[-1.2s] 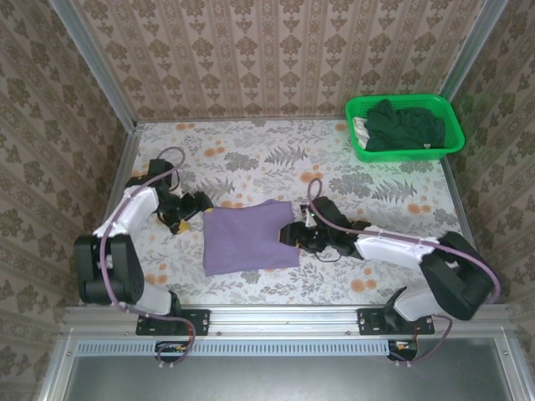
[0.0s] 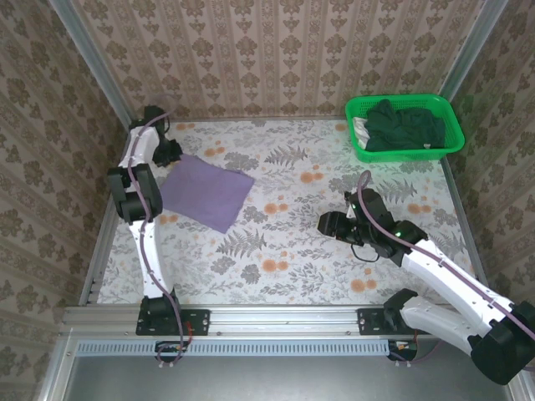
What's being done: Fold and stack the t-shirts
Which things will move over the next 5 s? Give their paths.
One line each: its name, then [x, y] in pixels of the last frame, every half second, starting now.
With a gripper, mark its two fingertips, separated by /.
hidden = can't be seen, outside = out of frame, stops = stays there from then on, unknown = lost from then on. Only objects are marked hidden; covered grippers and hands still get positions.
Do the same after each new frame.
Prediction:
folded purple t-shirt: [204, 192] [204, 192] [204, 192] [204, 192] [199, 187] [190, 177] [181, 168] [178, 165] [178, 165] [178, 163] [177, 156]
robot's left gripper: [173, 164]/[176, 163] [148, 160]/[153, 155] [160, 153]/[176, 144] [175, 168]/[191, 162] [175, 168]/[177, 167] [173, 159]/[173, 159] [147, 148]/[147, 148] [139, 152]/[153, 137] [155, 147]/[180, 137] [165, 175]/[191, 170] [168, 170]/[192, 161]
robot's right gripper: [320, 224]/[334, 228] [326, 222]/[340, 227] [314, 215]/[328, 220] [316, 219]/[329, 224] [319, 221]/[332, 227] [322, 225]/[335, 230] [323, 229]/[338, 235] [320, 227]/[335, 232] [312, 216]/[327, 220] [317, 218]/[331, 223] [320, 218]/[335, 223]

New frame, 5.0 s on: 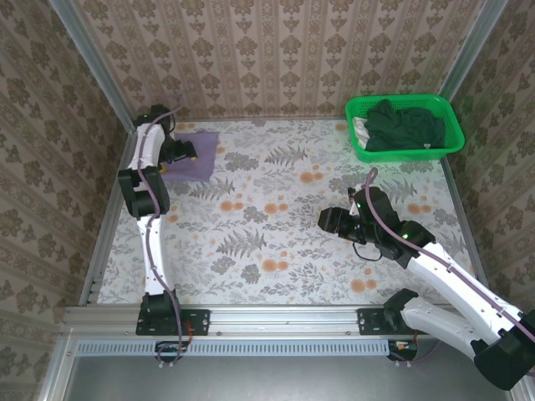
robot's left gripper: [168, 170]/[192, 161] [170, 165]/[192, 152] [157, 137]/[183, 124] [153, 203]/[181, 191] [136, 231]/[164, 217] [151, 196]/[179, 190] [154, 200]/[183, 195] [158, 187]/[187, 185] stops
robot's right gripper: [320, 219]/[335, 224] [322, 221]/[337, 226] [345, 203]/[366, 209] [372, 208]/[405, 218] [371, 202]/[402, 206] [363, 186]/[394, 188] [360, 194]/[390, 195] [359, 190]/[389, 190] [366, 181]/[395, 184] stops

